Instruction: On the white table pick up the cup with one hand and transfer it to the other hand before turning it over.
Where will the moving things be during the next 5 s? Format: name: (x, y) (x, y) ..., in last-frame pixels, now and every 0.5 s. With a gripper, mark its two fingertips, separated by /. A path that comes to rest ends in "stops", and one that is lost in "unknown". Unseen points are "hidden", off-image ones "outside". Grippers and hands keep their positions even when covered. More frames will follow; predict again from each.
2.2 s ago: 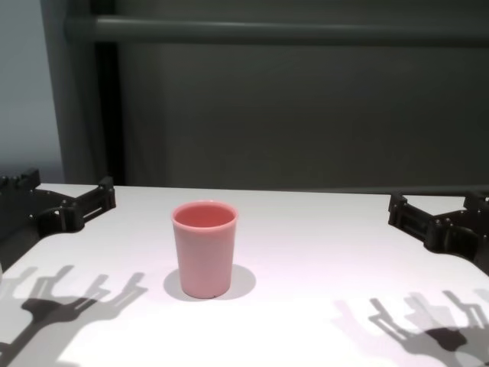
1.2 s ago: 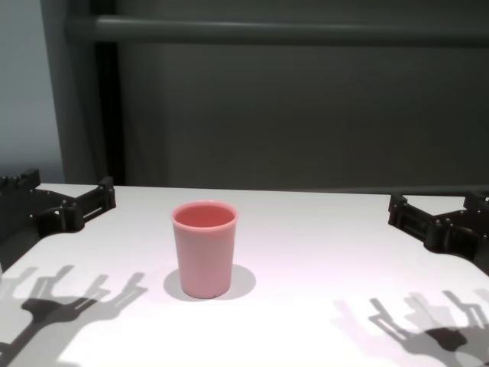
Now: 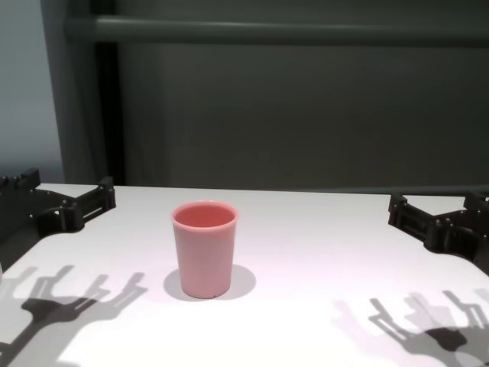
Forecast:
robot's left gripper: (35, 168)/(105, 176) (35, 168)/(105, 176) (35, 168)/(105, 176) (35, 168)/(105, 176) (37, 167)/(106, 175) (51, 152)/(117, 169) (70, 132)/(129, 171) (85, 101)/(131, 160) (120, 83)/(145, 157) (147, 99)/(151, 177) (159, 124)/(147, 200)

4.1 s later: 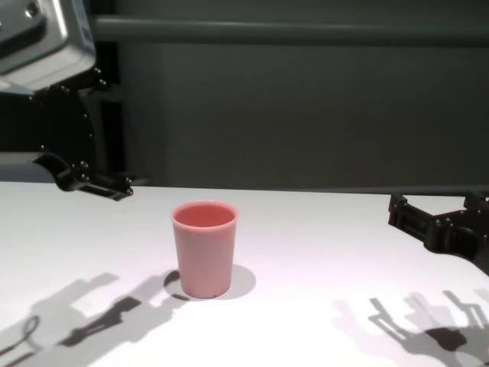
robot's left gripper: (127, 84)/(147, 160) (150, 103)/(151, 181) (159, 129)/(145, 205) (166, 151)/(140, 223) (185, 162)/(154, 229) (203, 176)/(168, 240) (208, 196)/(169, 258) (205, 210)/(166, 270) (202, 218)/(167, 272) (201, 229)/(177, 265) (194, 242)/(184, 258)

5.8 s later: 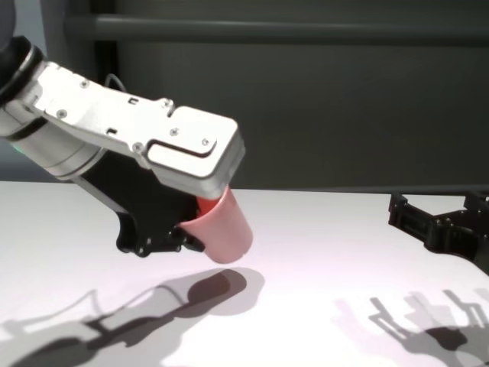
pink plastic cup: (215, 219) (243, 167) (238, 88) (243, 51) (268, 34) (288, 26) (299, 22) (309, 18) stops
robot's left gripper: (205, 230)/(203, 234) (238, 185)/(237, 190) (251, 107)/(252, 111) (251, 60)/(253, 64) (278, 41)/(280, 45) (307, 23)/(309, 26) (322, 20)/(324, 22) stops
robot's right gripper: (397, 190)/(467, 190) (397, 190)/(467, 190) (397, 190)/(467, 190) (397, 190)/(467, 190) (397, 190)/(467, 190) (397, 190)/(467, 190) (397, 190)/(467, 190) (391, 189)/(461, 188) (351, 180)/(419, 178) (334, 148)/(393, 157) (366, 95)/(405, 126)

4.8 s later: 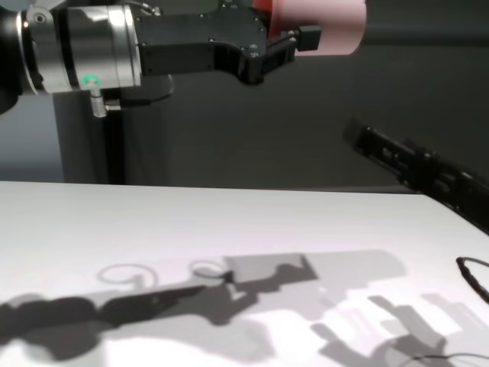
robot's right gripper: (350, 116)/(398, 139) (390, 66)/(412, 108) (405, 39)/(407, 91) (397, 23)/(393, 78) (381, 15)/(375, 70) (367, 11)/(362, 66) (357, 5)/(352, 60) outside/(344, 52) outside/(342, 45) outside/(344, 48) outside/(342, 49)

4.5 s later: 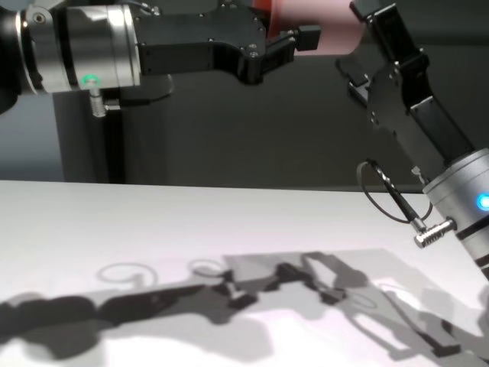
robot's right gripper: outside/(344, 48) outside/(342, 49) outside/(332, 41) outside/(325, 34) outside/(324, 28) outside/(325, 27) outside/(324, 30) outside/(323, 33) outside/(323, 30) outside/(324, 25) outside/(324, 25)

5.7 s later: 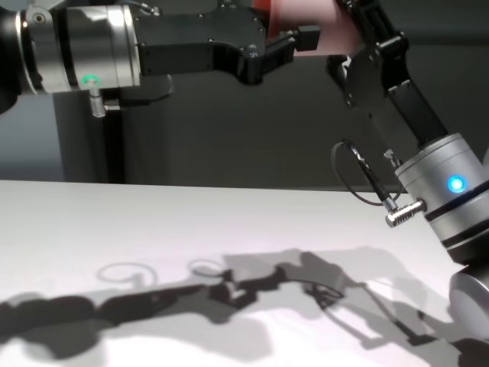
robot's left gripper: (320, 20)/(323, 24) (321, 14)/(332, 30) (315, 9)/(338, 42) (287, 7)/(315, 52) (218, 11)/(254, 54) (139, 19)/(190, 50) (99, 45)/(157, 63) (100, 74)/(159, 81) (113, 112)/(169, 114) (119, 137)/(173, 138) (119, 137)/(173, 138)
robot's right gripper: outside/(324, 25) outside/(324, 26) outside/(324, 26) outside/(325, 25) outside/(325, 25) outside/(325, 25) outside/(325, 25) outside/(325, 25) outside/(325, 25) outside/(325, 25) outside/(315, 35)

